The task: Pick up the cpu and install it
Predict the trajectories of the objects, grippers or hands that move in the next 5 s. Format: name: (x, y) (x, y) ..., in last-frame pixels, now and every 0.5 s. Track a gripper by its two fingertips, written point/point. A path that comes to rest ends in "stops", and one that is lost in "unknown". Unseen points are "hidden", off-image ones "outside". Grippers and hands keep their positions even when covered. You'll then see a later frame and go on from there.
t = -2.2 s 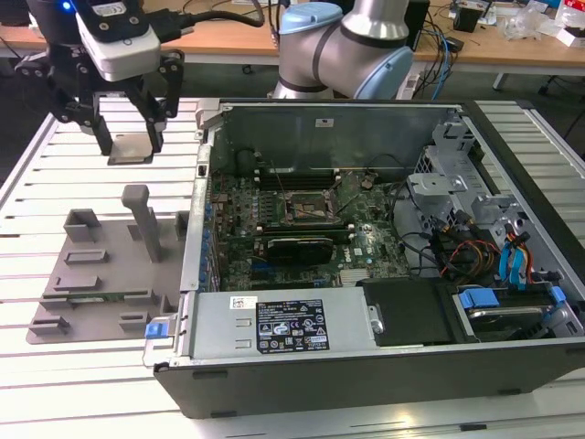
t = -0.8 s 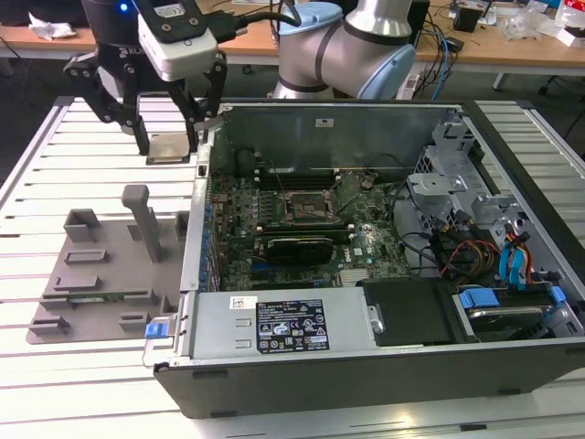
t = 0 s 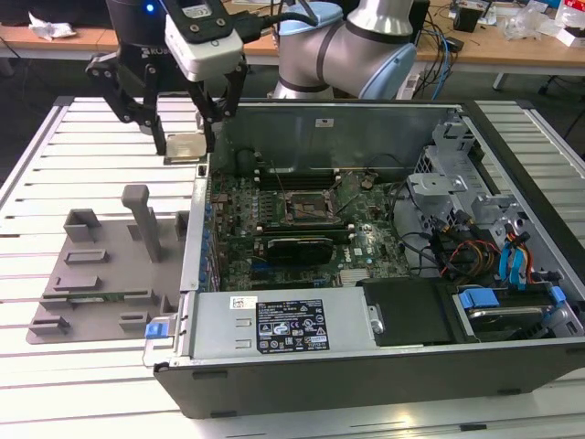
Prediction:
silver square CPU: (186, 148) (196, 148) (206, 148) (216, 148) (226, 148) (236, 148) (247, 148) (257, 148) (266, 148) (273, 148) (281, 148)
gripper: (213, 165)/(175, 168) (223, 165)/(185, 168) (234, 165)/(196, 167) (243, 165)/(205, 167) (249, 164)/(212, 167) (259, 164)/(221, 167) (269, 164)/(232, 166) (277, 164)/(240, 166) (283, 163)/(247, 166) (292, 163)/(256, 166) (298, 163)/(261, 166)

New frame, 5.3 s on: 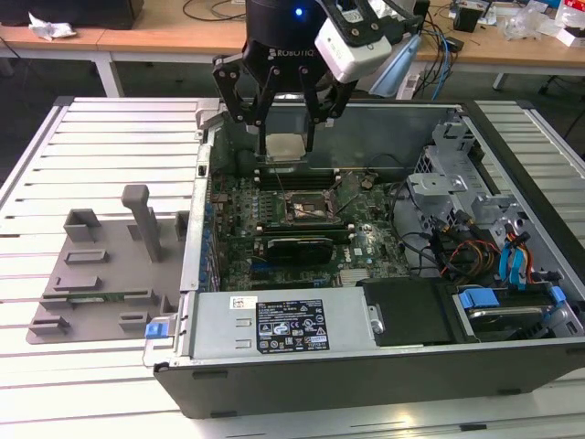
silver square CPU: (285, 148) (293, 148) (305, 149) (312, 151) (316, 154) (319, 153) (324, 152) stops
gripper: (302, 163)/(265, 165) (309, 163)/(273, 165) (319, 163)/(283, 165) (327, 165)/(292, 168) (331, 168)/(296, 170) (332, 167)/(298, 168) (337, 164)/(303, 165) (341, 163)/(308, 164) stops

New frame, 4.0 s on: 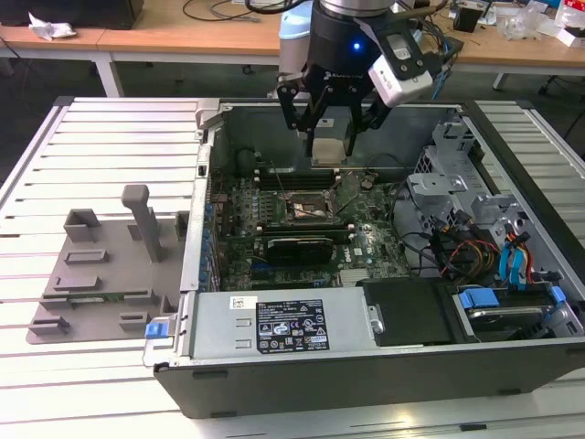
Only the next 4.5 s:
silver square CPU: (329, 152) (328, 154) (327, 156) (326, 157) (324, 156) (323, 158) stops

